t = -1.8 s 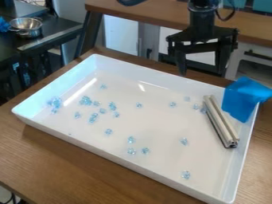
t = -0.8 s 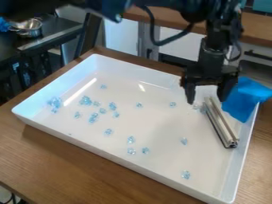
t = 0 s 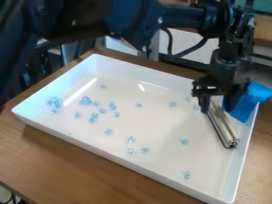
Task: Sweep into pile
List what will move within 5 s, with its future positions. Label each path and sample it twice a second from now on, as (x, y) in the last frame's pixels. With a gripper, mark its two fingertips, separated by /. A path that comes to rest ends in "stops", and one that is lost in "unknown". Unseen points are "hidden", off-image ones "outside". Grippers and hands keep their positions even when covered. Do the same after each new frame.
aluminium bar: (221, 121) (220, 121) (215, 119) (181, 113) (134, 109) (98, 104) (104, 83) (151, 97) (197, 130) (190, 138) (173, 135)
blue crystal bead: (186, 175) (186, 175) (185, 172) (185, 170) (185, 170) (185, 170) (185, 170) (185, 170) (185, 170) (180, 169) (172, 167)
blue crystal bead: (184, 141) (184, 141) (183, 139) (183, 138) (183, 138) (183, 138) (183, 138) (183, 138) (183, 138) (176, 136) (165, 133)
blue crystal bead: (108, 132) (108, 132) (108, 130) (108, 130) (108, 129) (101, 131) (99, 131) stops
blue crystal bead: (139, 105) (139, 105) (137, 104) (137, 104) (115, 105) (98, 104) stops
blue crystal bead: (173, 104) (172, 104) (171, 103) (162, 103) (120, 103) (94, 103) stops
blue crystal bead: (187, 99) (187, 99) (185, 97) (179, 93) stops
robot gripper: (204, 113)/(227, 112) (209, 113)/(223, 112) (205, 112)/(220, 110) (172, 105)/(186, 103) (125, 103)/(139, 101) (89, 98)/(104, 95) (94, 78)/(109, 74) (141, 90)/(156, 87) (187, 120)/(203, 120) (183, 127)/(199, 129) (168, 123)/(183, 126)

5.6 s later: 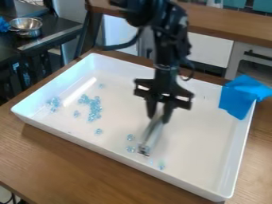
aluminium bar: (153, 131) (126, 125) (97, 111) (132, 113) (166, 115) (175, 125) (167, 140) (144, 138) (120, 127) (116, 113) (118, 96)
blue crystal bead: (162, 165) (162, 165) (162, 165) (162, 165) (162, 165) (159, 163) (155, 160) (135, 151) (109, 138) (97, 133) (88, 131)
blue crystal bead: (151, 130) (132, 125) (129, 124) (129, 124) (129, 124) (129, 124) (129, 124) (127, 123) (119, 119) (107, 116) (97, 113)
blue crystal bead: (144, 149) (144, 149) (144, 149) (144, 149) (144, 149) (144, 149) (144, 149) (132, 142) (113, 132) (100, 127) (89, 124)
blue crystal bead: (131, 149) (118, 143) (117, 142) (117, 142) (117, 142) (117, 142) (117, 142) (115, 141) (106, 135) (94, 130) (84, 126)
blue crystal bead: (130, 138) (123, 135) (122, 135) (122, 135) (122, 135) (122, 135) (122, 135) (120, 133) (112, 128) (101, 123) (91, 120)
blue crystal bead: (99, 132) (99, 132) (99, 132) (99, 132) (99, 132) (99, 132) (99, 132) (99, 132) (98, 131) (92, 130) (83, 128)
robot gripper: (151, 118)/(165, 123) (125, 112)/(139, 117) (98, 97)/(111, 102) (131, 100)/(145, 104) (163, 102)/(179, 106) (172, 113)/(188, 116) (164, 128)/(180, 133) (143, 125)/(158, 131) (120, 114)/(133, 119) (115, 100)/(128, 106) (116, 83)/(130, 87)

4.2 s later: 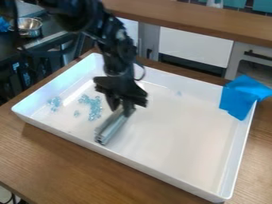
aluminium bar: (114, 124) (116, 106) (119, 88) (149, 95) (180, 106) (180, 106) (174, 105) (160, 99) (142, 93) (127, 86) (125, 77)
blue cloth: (243, 96) (243, 96) (243, 96) (243, 96) (243, 96) (242, 96) (242, 95) (241, 92) stops
blue crystal bead: (102, 135) (93, 133) (84, 131) (80, 130) stops
blue crystal bead: (113, 117) (103, 114) (93, 112) (89, 111) stops
blue crystal bead: (106, 129) (96, 126) (85, 123) (81, 122) stops
blue crystal bead: (100, 132) (90, 128) (80, 125) (76, 124) stops
blue crystal bead: (106, 125) (97, 122) (87, 119) (84, 118) stops
blue crystal bead: (97, 131) (89, 129) (80, 128) (76, 127) stops
blue crystal bead: (179, 93) (179, 93) (179, 93) (179, 93) (179, 93) hidden hidden hidden hidden hidden (122, 80)
robot gripper: (114, 111)/(127, 117) (115, 94)/(129, 98) (117, 76)/(131, 79) (146, 84)/(161, 87) (176, 96)/(191, 100) (177, 96)/(190, 99) (170, 96)/(183, 98) (156, 91)/(169, 93) (137, 86)/(150, 87) (119, 80)/(131, 78) (114, 73)/(124, 68)

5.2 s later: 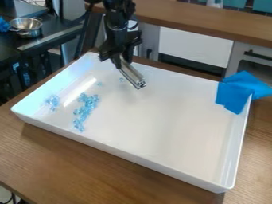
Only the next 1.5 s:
aluminium bar: (130, 73) (134, 77) (130, 80) (113, 85)
blue crystal bead: (122, 80) (123, 78) (121, 78) (102, 84)
blue crystal bead: (100, 84) (100, 82) (100, 82) (94, 85)
robot gripper: (119, 69)/(129, 64) (122, 73)/(132, 67) (118, 75)/(128, 70) (101, 81)/(110, 75)

